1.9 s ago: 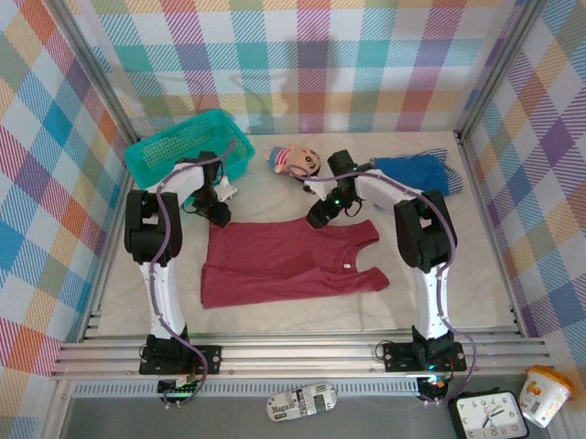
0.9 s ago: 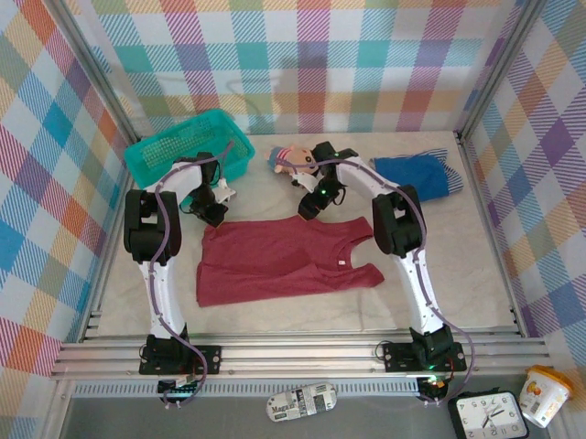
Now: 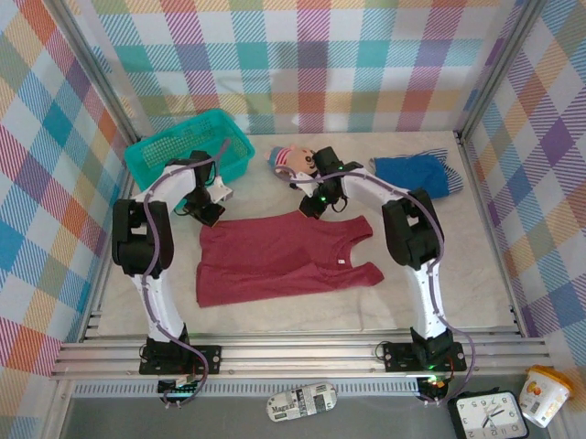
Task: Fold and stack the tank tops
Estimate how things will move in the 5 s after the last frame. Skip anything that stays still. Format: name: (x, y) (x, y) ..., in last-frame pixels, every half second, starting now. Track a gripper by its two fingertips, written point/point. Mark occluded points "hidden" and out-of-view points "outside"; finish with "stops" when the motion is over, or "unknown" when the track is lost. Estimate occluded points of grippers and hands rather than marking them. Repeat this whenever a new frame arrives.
dark red tank top: (282, 257) (282, 261) (283, 265) stops
robot's left gripper: (210, 224)/(211, 224) (208, 232)/(208, 232) (211, 244)/(211, 244) (206, 249)/(210, 254) (211, 244)/(218, 250) (228, 244)/(235, 245) (224, 254)/(232, 254) (223, 256)/(230, 257) (224, 257)/(231, 258) (225, 261)/(232, 261) (225, 264)/(232, 264)
robot's right gripper: (303, 211)/(303, 211) (304, 220)/(304, 219) (307, 234)/(308, 233) (308, 248)/(309, 243) (310, 260)/(312, 252) (326, 219)/(335, 215) (342, 218)/(355, 218) (341, 217)/(354, 218) (342, 211)/(349, 211) (344, 208)/(345, 209) (350, 213)/(351, 214)

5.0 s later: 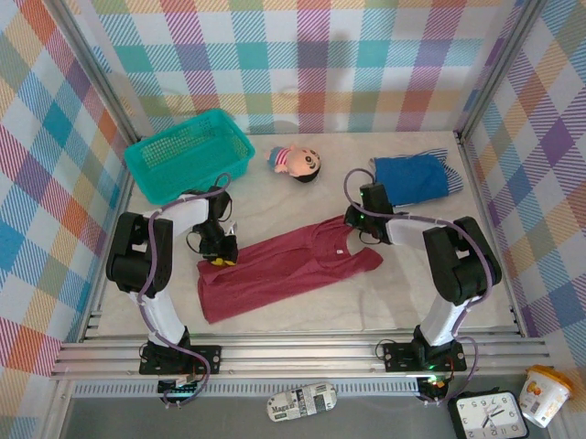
dark red tank top: (284, 269) (285, 272) (286, 268) (289, 261) (290, 258) (290, 258) (290, 258) (292, 255) (302, 250) (311, 246) (317, 245)
robot's left gripper: (225, 265)/(232, 264) (224, 266)/(231, 266) (224, 264)/(231, 264) (220, 251)/(228, 252) (199, 252)/(214, 251) (204, 258)/(218, 255) (206, 259)/(216, 257) (214, 258)/(214, 258) (229, 237)/(229, 237) (268, 219)/(268, 219) (288, 218)/(288, 218)
robot's right gripper: (350, 214)/(351, 214) (357, 220)/(361, 222) (366, 220)/(367, 221) (364, 206)/(365, 206) (332, 197)/(345, 199) (234, 275)/(245, 257) (210, 311)/(214, 288) (212, 296)/(213, 292) (236, 269)/(237, 268) (281, 260)/(282, 260) (303, 255)/(304, 254)

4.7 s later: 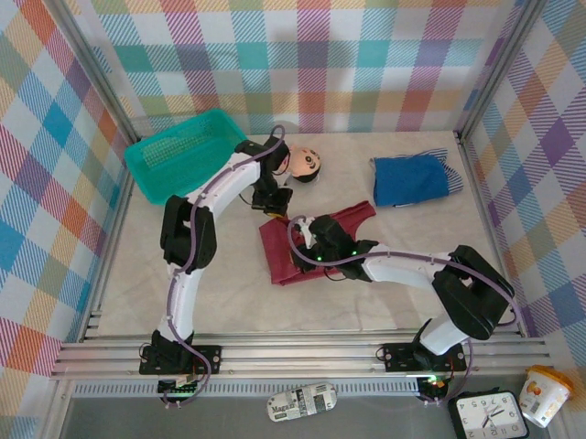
dark red tank top: (313, 246) (319, 245) (323, 244) (323, 244) (323, 244) (322, 244) (314, 245) (306, 246) (306, 244) (318, 240) (324, 239)
robot's left gripper: (279, 216)/(279, 216) (291, 220)/(292, 220) (300, 211)/(308, 212) (284, 206)/(296, 208) (267, 230)/(278, 230) (272, 235)/(280, 235) (261, 235)/(261, 235) (243, 231)/(243, 231) (280, 210)/(280, 210) (304, 204)/(304, 204) (317, 194)/(324, 193)
robot's right gripper: (292, 255)/(293, 254) (309, 255)/(311, 255) (323, 257)/(329, 257) (341, 250)/(352, 250) (284, 269)/(295, 257) (283, 279)/(292, 265) (280, 275)/(282, 273) (274, 267)/(275, 266) (306, 251)/(307, 250) (333, 242)/(334, 242) (347, 241)/(349, 243)

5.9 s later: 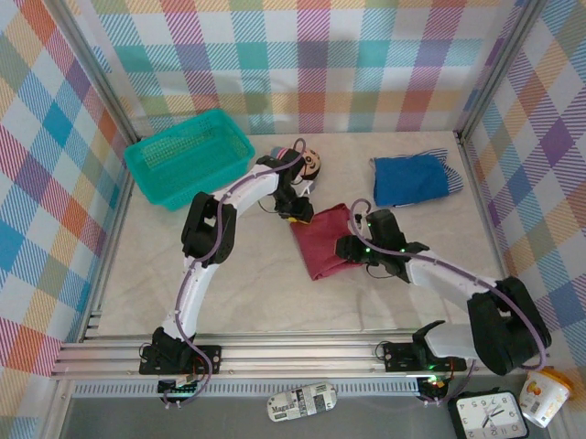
dark red tank top: (328, 241) (327, 244) (326, 247) (325, 248) (323, 248) (325, 247) (350, 220) (383, 185) (403, 176) stops
robot's left gripper: (299, 221)/(307, 222) (294, 235)/(302, 236) (289, 223)/(302, 223) (300, 228)/(314, 230) (305, 230)/(310, 231) (311, 237)/(311, 237) (332, 214)/(332, 214) (363, 176)/(363, 176) (380, 175)/(380, 175) (378, 180)/(382, 181) (363, 179)/(375, 180)
robot's right gripper: (337, 247)/(345, 248) (356, 256)/(364, 259) (350, 240)/(365, 243) (343, 258)/(362, 268) (347, 264)/(356, 267) (344, 251)/(345, 251) (370, 225)/(372, 225) (403, 174)/(404, 174) (425, 168)/(426, 168) (425, 174)/(426, 175) (427, 172)/(433, 172)

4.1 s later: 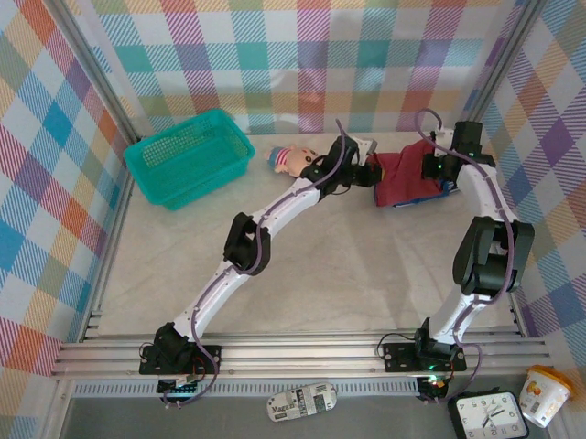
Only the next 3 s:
robot's left gripper: (383, 174)/(383, 174) (374, 183)/(380, 184) (361, 178)/(375, 179) (350, 156)/(368, 158) (319, 166)/(340, 170) (270, 170)/(293, 174) (195, 207)/(226, 205)
robot's right gripper: (427, 166)/(428, 166) (426, 177)/(427, 177) (426, 173)/(433, 173) (430, 158)/(443, 160) (408, 151)/(419, 154) (403, 154)/(414, 159) (406, 162)/(431, 168)

